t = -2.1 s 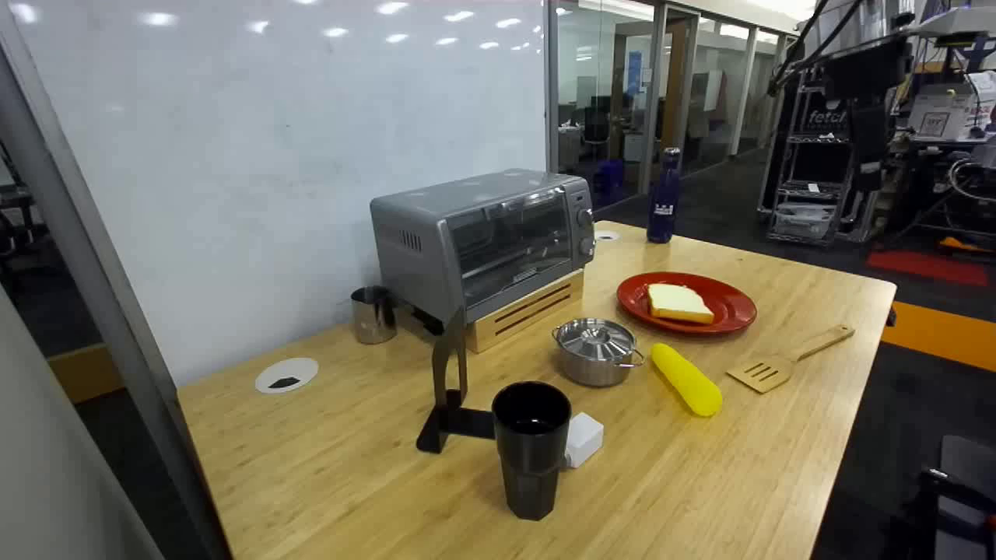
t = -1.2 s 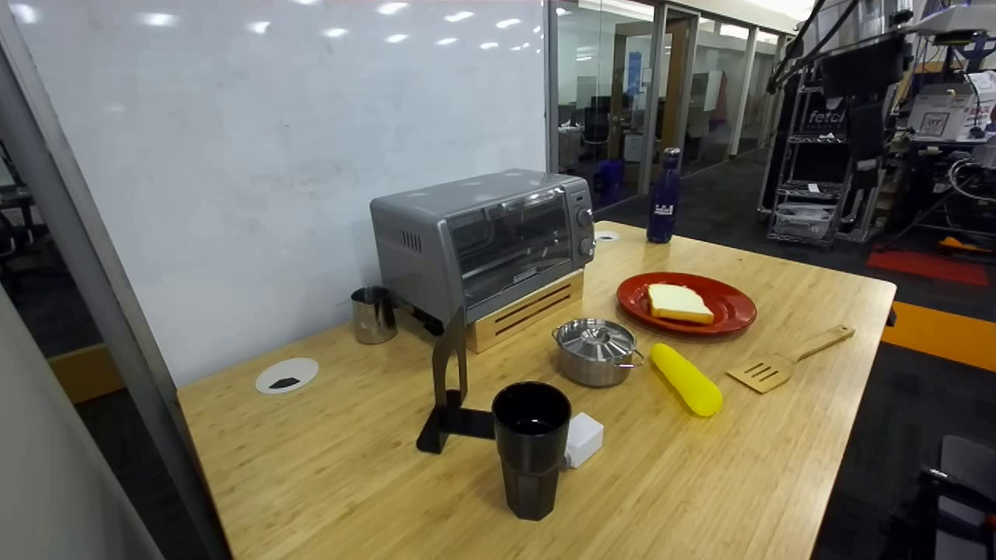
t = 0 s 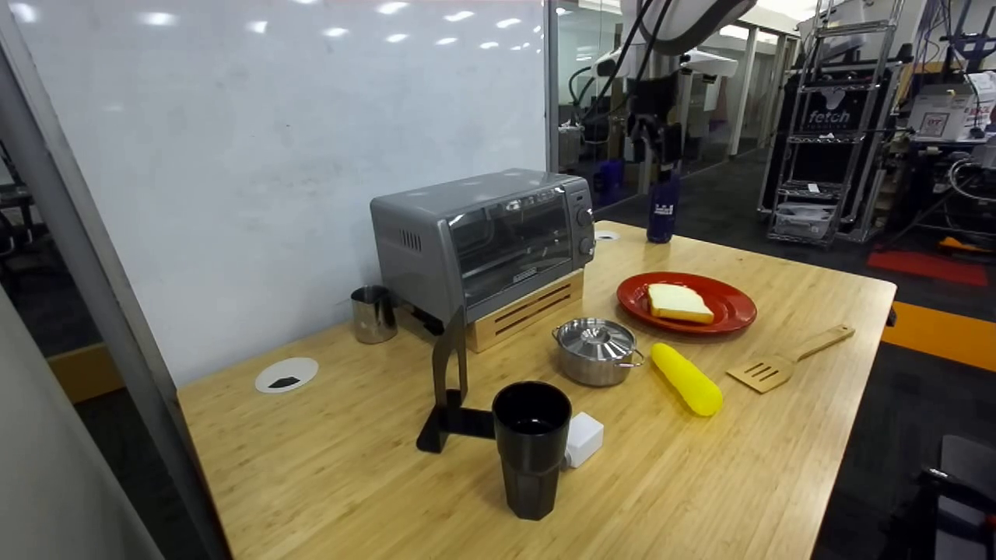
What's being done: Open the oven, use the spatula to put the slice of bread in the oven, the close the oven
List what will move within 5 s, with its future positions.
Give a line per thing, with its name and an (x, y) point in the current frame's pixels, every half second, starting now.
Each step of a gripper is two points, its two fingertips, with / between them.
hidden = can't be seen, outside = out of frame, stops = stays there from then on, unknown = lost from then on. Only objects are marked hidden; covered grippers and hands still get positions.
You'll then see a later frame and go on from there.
gripper: (641, 161)/(665, 180) (619, 164)/(646, 182) (619, 164)/(646, 182) (612, 165)/(639, 183) (553, 179)/(587, 197) (505, 190)/(544, 206) (479, 189)/(523, 204) (492, 179)/(536, 194) (507, 204)/(553, 217) (525, 216)/(571, 229) (537, 228)/(585, 240)

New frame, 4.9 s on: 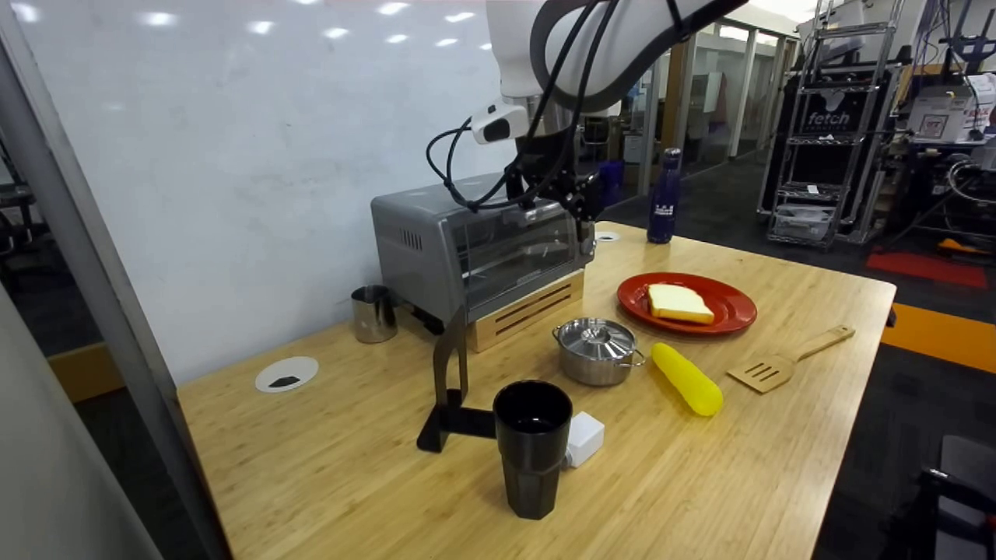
glass oven door: (521, 252) (531, 259) (537, 266) (544, 276) (546, 279) (549, 285) (553, 293) (558, 306) stops
gripper: (532, 225)/(580, 237) (550, 238)/(599, 252) (566, 255)/(617, 271) (579, 273)/(632, 291) (580, 275)/(632, 294) (582, 283)/(636, 306) (584, 279)/(641, 303) (582, 275)/(644, 302) (626, 236)/(680, 264) (677, 216)/(727, 240) (677, 217)/(727, 240)

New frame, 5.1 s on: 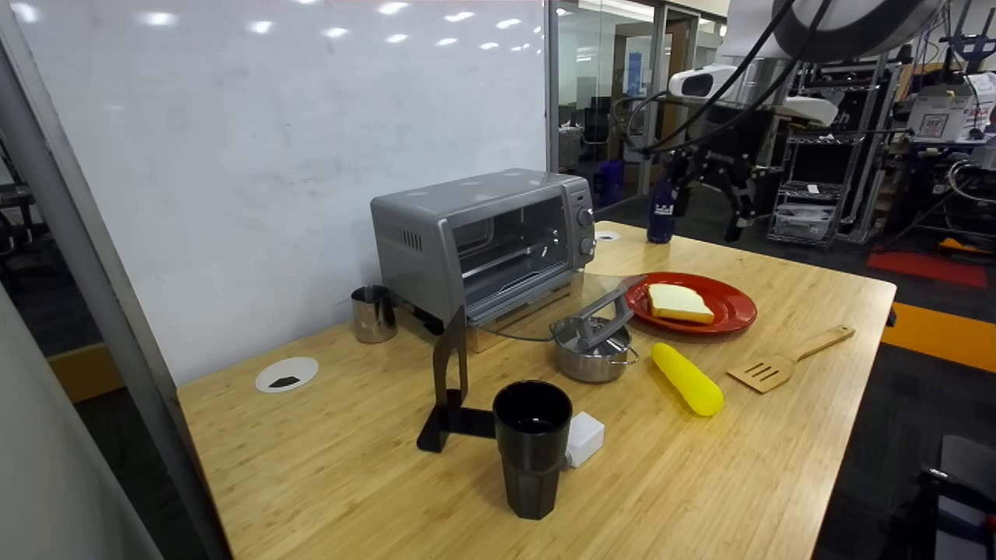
gripper: (678, 216)/(728, 239) (733, 221)/(788, 246) (813, 237)/(873, 264) (838, 246)/(898, 272) (837, 249)/(897, 275) (836, 283)/(897, 307) (829, 298)/(888, 323) (820, 313)/(880, 337) (814, 314)/(873, 339) (800, 314)/(855, 338) (792, 322)/(847, 345)

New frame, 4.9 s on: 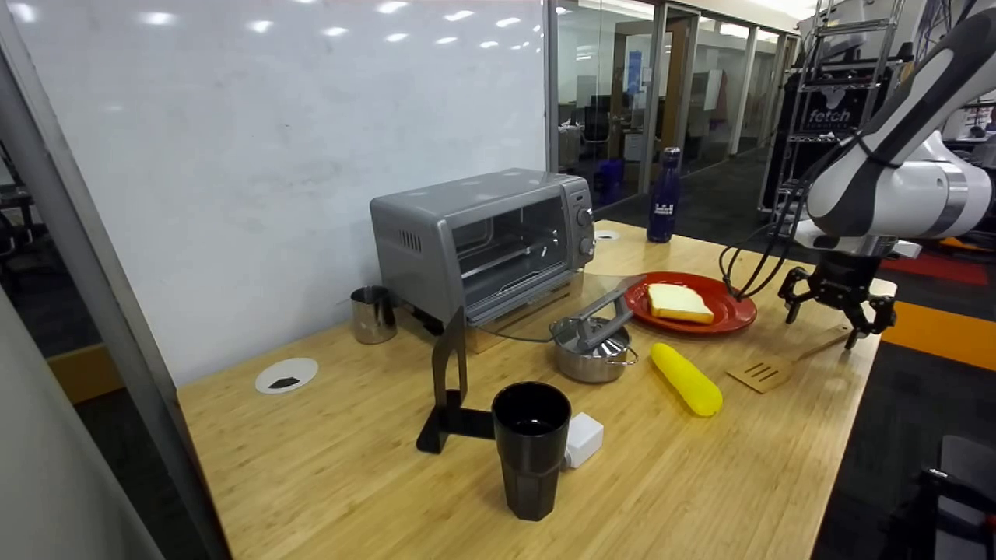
wooden slotted spatula: (786, 361) (786, 361) (786, 361) (786, 361) (786, 361) (786, 361) (786, 361) (786, 361) (786, 361) (816, 338) (850, 280)
gripper: (793, 322)/(847, 344) (792, 324)/(847, 346) (806, 331)/(864, 355) (820, 327)/(879, 351) (815, 320)/(872, 344) (806, 320)/(862, 343) (806, 330)/(858, 352) (817, 337)/(840, 347) (821, 338)/(837, 344) (843, 319)/(861, 324) (878, 264)/(896, 270)

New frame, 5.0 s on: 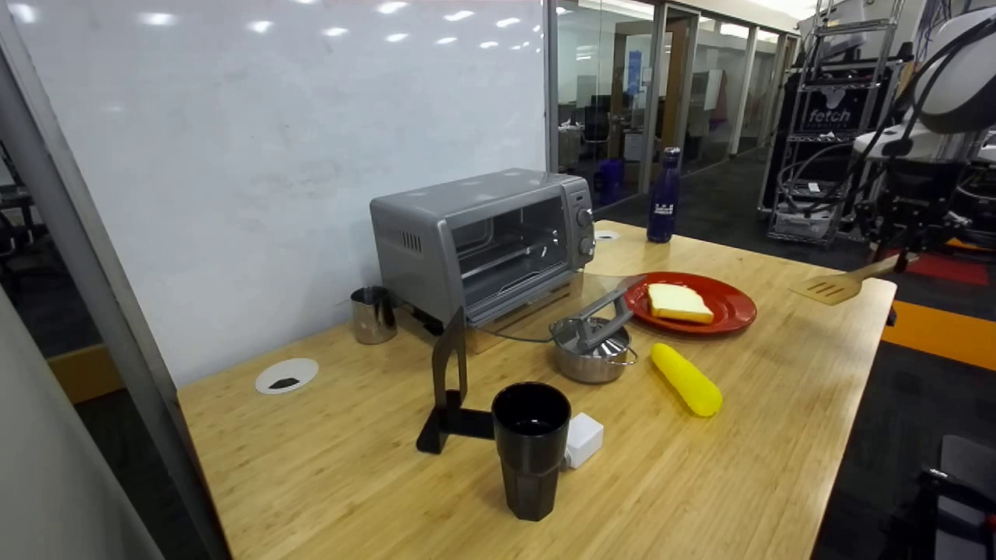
wooden slotted spatula: (850, 280) (852, 237) (845, 226) (826, 239) (803, 257) (799, 261) (797, 261) (792, 264) (780, 263) (774, 267) (770, 272)
gripper: (878, 264)/(896, 270) (893, 215)/(910, 220) (887, 209)/(902, 212) (863, 228)/(877, 230) (836, 245)/(848, 247) (834, 249)/(846, 250) (833, 249)/(845, 250) (830, 244)/(842, 245) (814, 237)/(825, 239) (808, 237)/(819, 239) (805, 247)/(816, 250)

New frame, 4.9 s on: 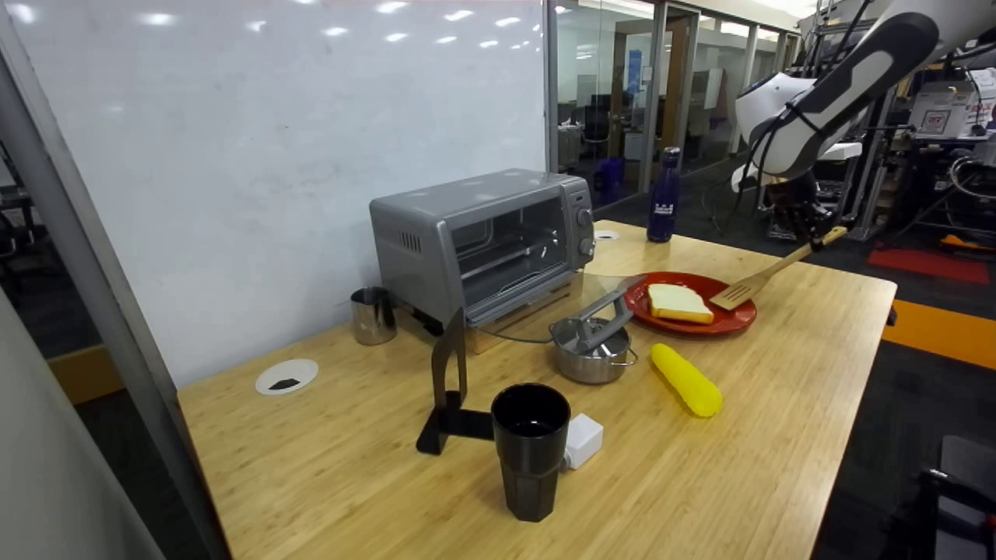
wooden slotted spatula: (770, 272) (765, 274) (755, 275) (740, 275) (717, 275) (713, 282) (702, 288) (692, 288) (686, 286) stops
slice of bread: (679, 303) (679, 303) (675, 303) (665, 301) (649, 296) (648, 297) stops
gripper: (805, 246)/(817, 248) (799, 249)/(810, 251) (786, 250)/(797, 252) (769, 252)/(779, 255) (752, 257)/(761, 261) (747, 269)/(756, 273) (737, 274)/(746, 279) (726, 273)/(735, 278) (720, 272)/(730, 277) stops

